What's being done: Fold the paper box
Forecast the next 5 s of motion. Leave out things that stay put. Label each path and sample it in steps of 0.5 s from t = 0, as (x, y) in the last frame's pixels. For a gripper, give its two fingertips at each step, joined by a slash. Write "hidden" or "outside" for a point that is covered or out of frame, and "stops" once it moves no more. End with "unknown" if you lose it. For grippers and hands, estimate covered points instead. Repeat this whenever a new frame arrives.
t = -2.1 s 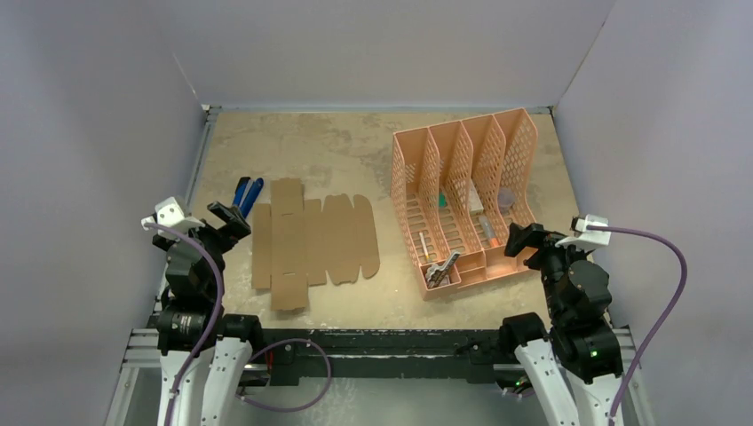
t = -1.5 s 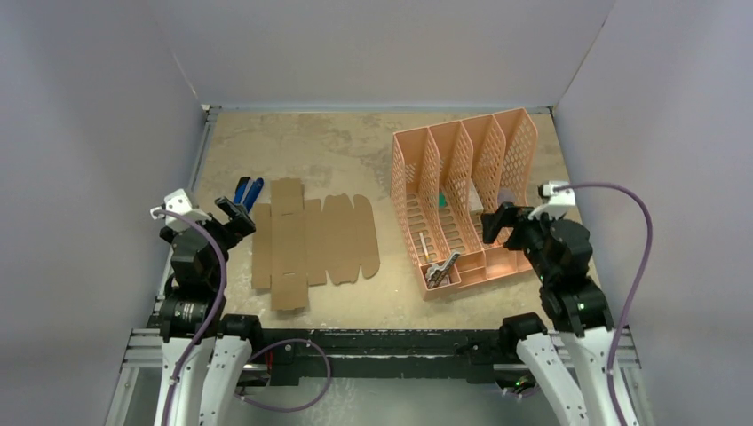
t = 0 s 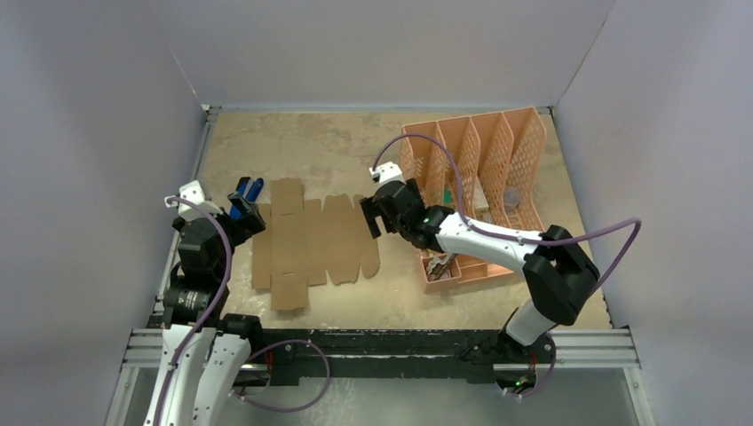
brown cardboard box blank: (312, 241) (312, 241) (312, 241) (312, 241) (312, 241) (312, 241) (314, 239) (333, 231) (364, 222) stops
orange plastic desk organizer: (474, 198) (520, 186) (524, 185) (526, 185) (537, 186) (547, 187) stops
robot's left gripper: (219, 219)/(255, 204) (220, 219)/(256, 204) (222, 219)/(258, 204) (223, 219)/(259, 204) (223, 219)/(260, 204) (235, 219)/(269, 203) (286, 234)/(316, 221) (333, 208)/(361, 207) (337, 196)/(368, 195) (290, 242)/(319, 226) (295, 242)/(324, 227)
robot's right gripper: (377, 220)/(407, 206) (427, 200)/(458, 191) (441, 202)/(475, 196) (407, 211)/(438, 204) (441, 203)/(474, 203) (444, 199)/(477, 199) (401, 204)/(430, 194) (407, 223)/(436, 213) (411, 215)/(441, 205) (399, 194)/(425, 185) (404, 221)/(431, 213)

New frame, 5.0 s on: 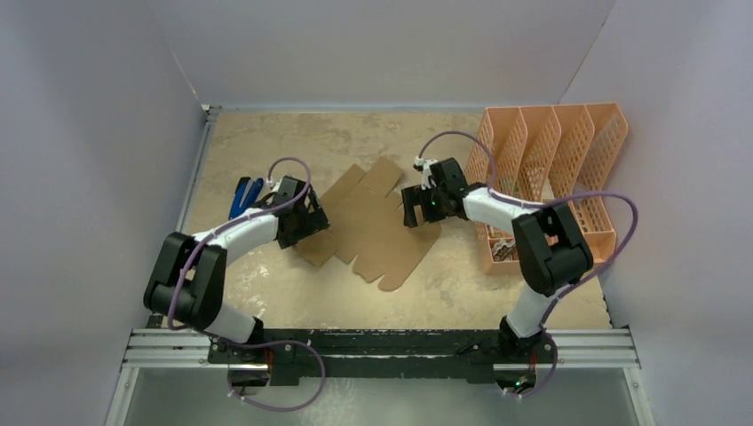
brown cardboard box blank: (367, 224) (373, 229) (375, 229) (375, 229) (374, 231) (369, 238) (365, 244) (365, 245) (365, 245) (365, 247) (362, 253)
robot's left gripper: (296, 240)/(325, 226) (318, 208)/(346, 200) (298, 201)/(327, 192) (283, 237)/(312, 223) (294, 241)/(319, 226) (297, 224)/(319, 214) (282, 222)/(305, 211) (282, 224)/(304, 212) (287, 230)/(308, 219) (292, 229)/(312, 218) (295, 228)/(313, 218)
robot's right gripper: (405, 223)/(431, 215) (392, 252)/(419, 246) (400, 203)/(430, 197) (403, 170)/(432, 163) (404, 179)/(430, 172) (404, 202)/(428, 198) (406, 202)/(432, 195) (385, 185)/(404, 172) (367, 191)/(377, 181) (365, 199)/(370, 192) (367, 200)/(369, 195)

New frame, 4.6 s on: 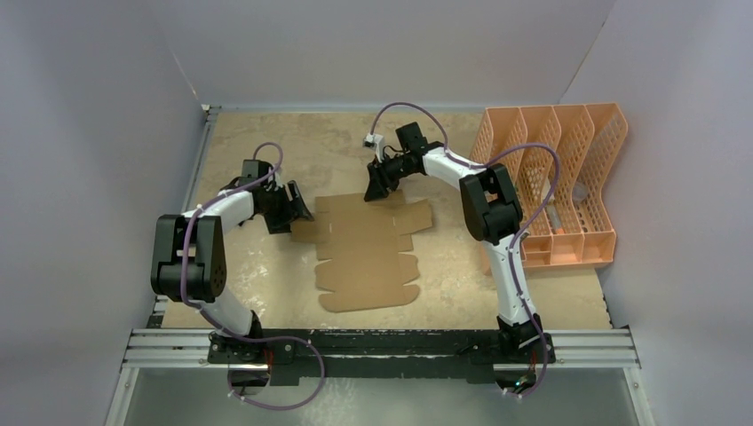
brown cardboard box blank: (365, 248) (361, 254) (363, 243) (364, 235) stops
robot's left gripper: (293, 229)/(312, 218) (296, 228)/(313, 218) (284, 223)/(305, 213) (307, 184)/(327, 177) (331, 174)/(348, 170) (343, 178)/(360, 175) (319, 164)/(338, 159) (333, 175)/(350, 170) (343, 189)/(359, 183) (324, 190)/(345, 183) (310, 218)/(331, 211)
robot's right gripper: (365, 200)/(369, 193) (368, 200)/(369, 199) (378, 190)/(378, 190) stops

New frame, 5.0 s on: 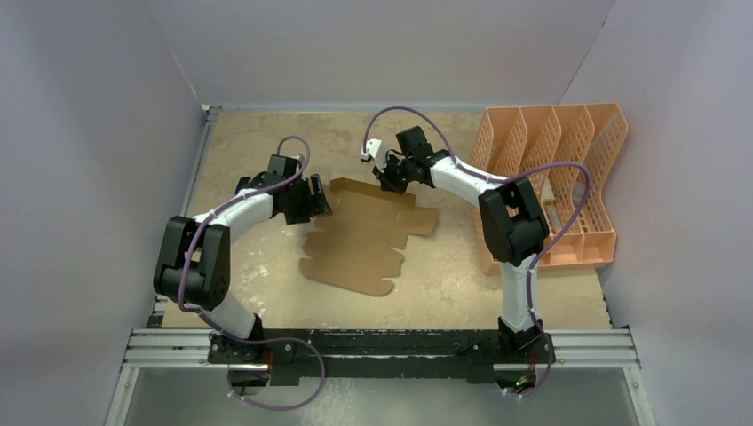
brown cardboard box blank: (361, 234) (361, 234) (362, 235) (364, 234) (368, 230) (371, 225) (376, 223) (384, 220) stops
robot's left gripper: (310, 219)/(331, 211) (316, 219)/(327, 216) (322, 215)/(330, 213) (329, 219)/(342, 217) (299, 195)/(318, 190) (302, 186)/(319, 181) (314, 181)/(324, 179) (320, 185)/(325, 184) (304, 178)/(320, 178) (308, 164)/(326, 168) (317, 176)/(334, 181)
robot's right gripper: (382, 188)/(382, 188) (381, 189)/(381, 189) (379, 190)/(379, 190) (380, 189)/(380, 189) (386, 183)/(386, 183) (387, 179)/(387, 179) (388, 176)/(388, 176) (392, 171)/(392, 171) (395, 170)/(395, 170) (396, 177)/(396, 177) (396, 179)/(396, 179)

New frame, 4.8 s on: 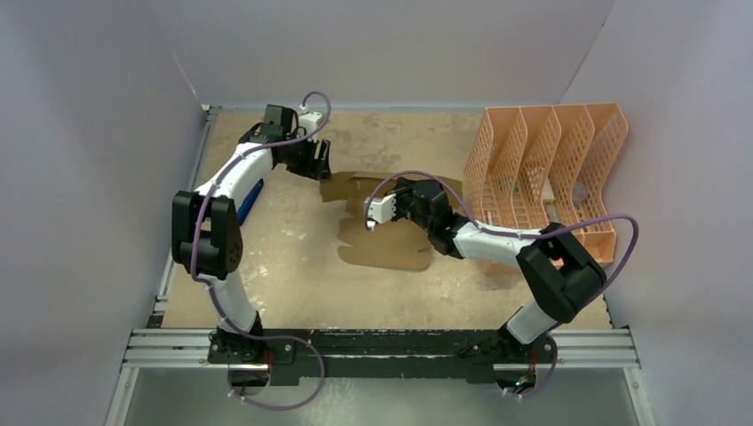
robot's left gripper: (315, 172)/(332, 178) (324, 180)/(336, 185) (330, 192)/(334, 193) (336, 204)/(340, 205) (350, 211)/(355, 212) (351, 216)/(361, 216) (330, 200)/(350, 202) (287, 188)/(307, 187) (317, 194)/(334, 199) (325, 210)/(343, 216) (330, 206)/(350, 210)
robot's right gripper: (397, 179)/(397, 179) (394, 183)/(394, 183) (396, 185)/(396, 185) (392, 185)/(392, 185) (389, 187)/(389, 187) (391, 193)/(391, 193) stops

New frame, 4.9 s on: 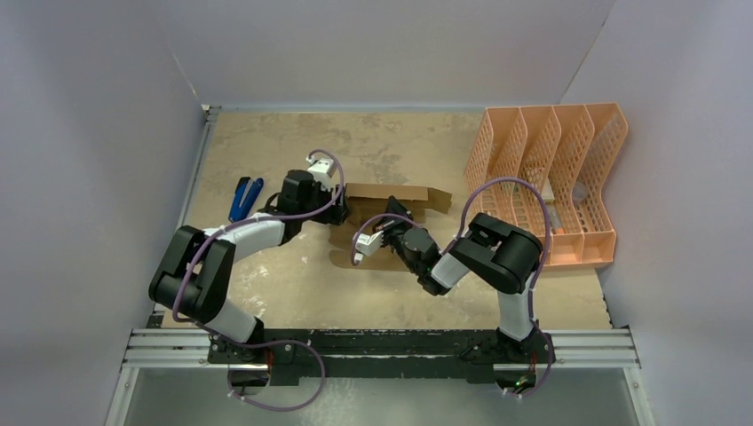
brown cardboard box blank: (381, 224) (379, 223) (376, 221) (380, 212) (388, 207) (388, 207) (388, 208) (386, 209) (399, 216) stops
robot's left gripper: (331, 207)/(350, 212) (331, 197)/(351, 199) (332, 192)/(352, 194) (339, 186)/(358, 188) (341, 182)/(359, 184) (342, 185)/(359, 187) (344, 188)/(359, 190) (345, 190)/(360, 191) (326, 173)/(341, 173) (315, 153)/(329, 152) (329, 173)/(342, 173)
robot's right gripper: (388, 197)/(388, 197) (386, 200)/(386, 200) (382, 203)/(382, 203) (375, 210)/(375, 204) (385, 170)/(392, 151) (404, 173)/(418, 154) (412, 182)/(425, 169) (416, 184)/(423, 177) (420, 181)/(420, 181) (412, 169)/(412, 169) (399, 175)/(399, 175)

